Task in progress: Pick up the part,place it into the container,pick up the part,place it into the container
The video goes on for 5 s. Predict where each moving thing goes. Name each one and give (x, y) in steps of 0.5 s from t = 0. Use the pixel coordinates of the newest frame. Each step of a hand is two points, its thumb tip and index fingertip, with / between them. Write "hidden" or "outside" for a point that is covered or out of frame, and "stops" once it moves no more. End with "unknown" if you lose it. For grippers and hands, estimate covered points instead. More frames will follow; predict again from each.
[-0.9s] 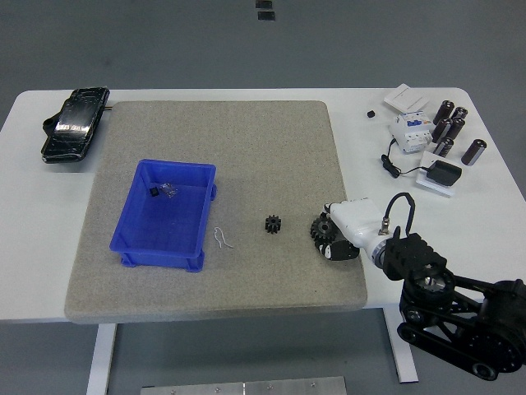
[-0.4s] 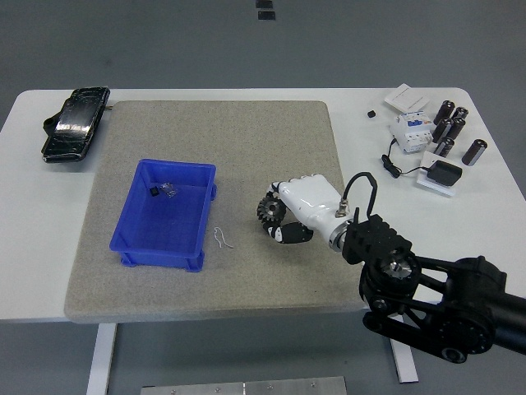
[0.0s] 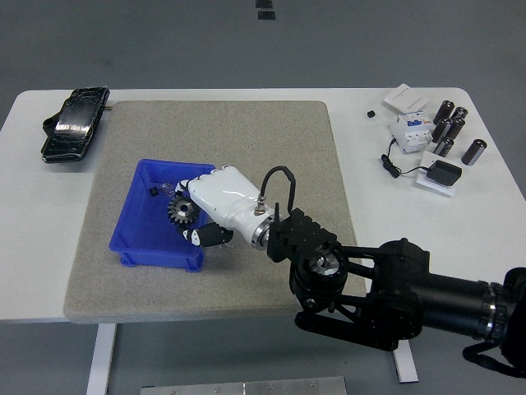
large black gear: (183, 211) (169, 220) (148, 233) stops
small black gear: hidden hidden hidden hidden (273, 224) (273, 224) (273, 225) (266, 222) (223, 201) (169, 205) (168, 218)
white and black five-fingered robot hand: (180, 228)/(177, 195) (174, 242)/(160, 204) (148, 242)/(133, 172) (215, 242)/(208, 189) (258, 242)/(257, 204) (266, 239)/(266, 213) (268, 235)/(267, 217) (258, 230)/(258, 213) (214, 210)/(213, 191) (165, 215)/(158, 190) (182, 220)/(174, 179)

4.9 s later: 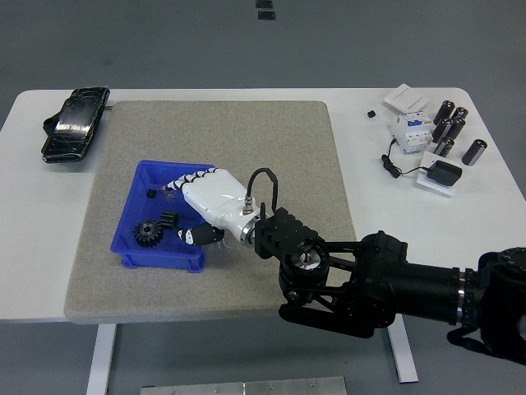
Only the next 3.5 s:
white and black five-fingered robot hand: (175, 230)/(164, 188) (212, 182)/(214, 144) (264, 139)/(278, 106) (366, 116)/(379, 97) (420, 104)/(431, 87) (433, 106)/(442, 82) (439, 102)/(448, 80) (441, 100)/(450, 78)

